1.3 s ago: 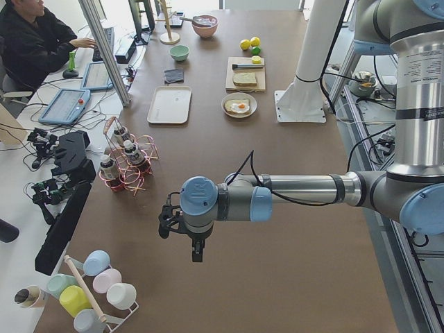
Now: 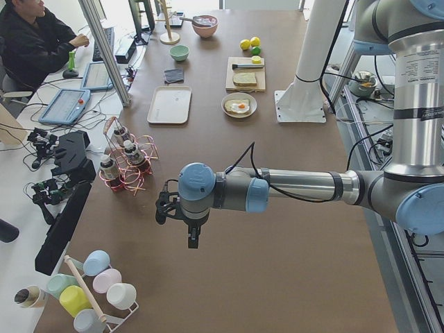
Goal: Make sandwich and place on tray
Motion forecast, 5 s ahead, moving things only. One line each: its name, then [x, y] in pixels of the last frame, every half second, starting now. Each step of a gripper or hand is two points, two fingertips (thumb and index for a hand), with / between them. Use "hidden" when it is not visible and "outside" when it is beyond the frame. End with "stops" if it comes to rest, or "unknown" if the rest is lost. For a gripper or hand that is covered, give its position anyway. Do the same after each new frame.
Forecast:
human hand on the left: [86, 39]/[90, 41] [73, 31]/[76, 31] [60, 24]/[62, 21] [47, 16]/[49, 12] [46, 16]/[48, 11] [46, 17]/[49, 12] [47, 18]/[50, 13] [47, 18]/[50, 13] outside outside outside
robot's left gripper: [194, 242]/[197, 216] [193, 240]/[196, 214] [192, 239]/[195, 213] [192, 239]/[195, 213] [191, 239]/[195, 213] [192, 239]/[195, 213] [192, 239]/[195, 213] [190, 238]/[194, 212] [190, 238]/[194, 212] [190, 238]/[194, 212] [189, 233]/[194, 207]

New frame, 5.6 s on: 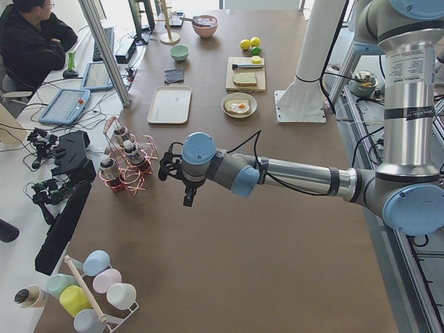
robot's left gripper: [189, 201]/[195, 178] [195, 171]/[199, 150] [199, 143]/[200, 123] [207, 121]/[206, 103] [211, 116]/[210, 99] stops
robot's right gripper: [214, 1]/outside [209, 7]/[208, 5] [209, 20]/[208, 19] [215, 43]/[215, 42] [230, 69]/[229, 67] [239, 83]/[238, 79] [239, 81]/[238, 77] [240, 76]/[240, 71] [244, 76]/[244, 71] [245, 78]/[245, 75] [244, 76]/[244, 76]

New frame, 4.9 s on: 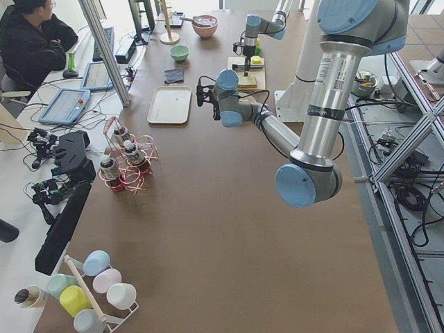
plain bread slice: [246, 80] [243, 76] [243, 81] [242, 89] [240, 96] [239, 101] hidden hidden [236, 103] stops
robot's left gripper: [214, 117]/[213, 100] [214, 117]/[213, 100] [214, 118]/[213, 100] [214, 118]/[213, 101] [214, 118]/[213, 101] [213, 119]/[212, 102] [212, 117]/[211, 100] [219, 116]/[219, 100] [233, 118]/[234, 106] [239, 121]/[239, 113] [239, 123]/[239, 116]
robot's right gripper: [245, 77]/[245, 77] [243, 73]/[243, 72] [239, 71]/[239, 71] [240, 84]/[240, 84] [239, 93]/[239, 93] [234, 98]/[234, 97] [229, 91]/[229, 90] [222, 75]/[222, 75] [213, 59]/[215, 60] stops

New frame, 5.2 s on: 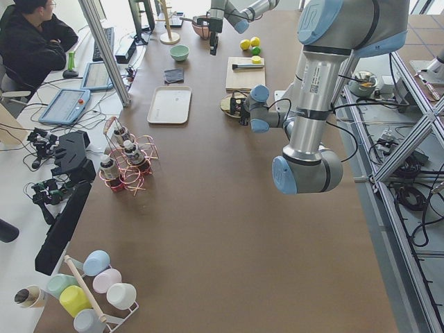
plain bread slice: [236, 103] [235, 101] [234, 99] [219, 96] [197, 96] [179, 98] [163, 99] [164, 100] stops
round beige plate: [239, 105] [238, 103] [237, 101] [223, 98] [201, 98] [184, 99] [168, 101] [169, 102] stops
bread slice with fried egg: [237, 106] [236, 104] [236, 102] [221, 100] [199, 99] [183, 101] [167, 102] [168, 103] stops
robot's left gripper: [239, 123]/[240, 117] [240, 119]/[240, 118] [240, 116]/[240, 116] [227, 113]/[227, 113] [200, 105]/[200, 105] [181, 103]/[181, 103] [175, 112]/[175, 111] [176, 115]/[176, 115] [175, 115]/[173, 105] [175, 113]/[171, 100] [178, 113]/[176, 97]
robot's right gripper: [211, 56]/[213, 57] [211, 57]/[213, 57] [211, 57]/[213, 57] [213, 56]/[215, 56] [214, 54]/[216, 55] [214, 55]/[216, 55] [214, 55]/[216, 56] [213, 56]/[215, 56] [212, 55]/[214, 56] [208, 51]/[211, 52] [201, 42]/[204, 40]

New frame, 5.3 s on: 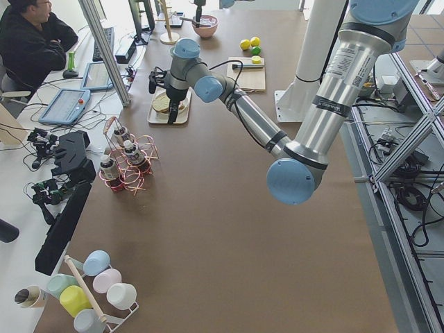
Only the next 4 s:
human hand on the right: [55, 40]/[51, 41] [55, 40]/[51, 41] [55, 40]/[51, 41] [55, 40]/[51, 41] [55, 40]/[51, 41] [55, 38]/[52, 40] [55, 35]/[52, 38] [55, 32]/[53, 37] [68, 30]/[69, 34]
robot's left gripper: [170, 124]/[171, 108] [158, 172]/[166, 154] [171, 224]/[178, 200] [196, 242]/[199, 216] [198, 246]/[202, 220] [197, 244]/[200, 219] [192, 241]/[196, 215] [186, 236]/[192, 211] [187, 240]/[192, 215]
robot's right gripper: [197, 29]/[198, 24] [203, 4]/outside outside outside outside outside outside stops

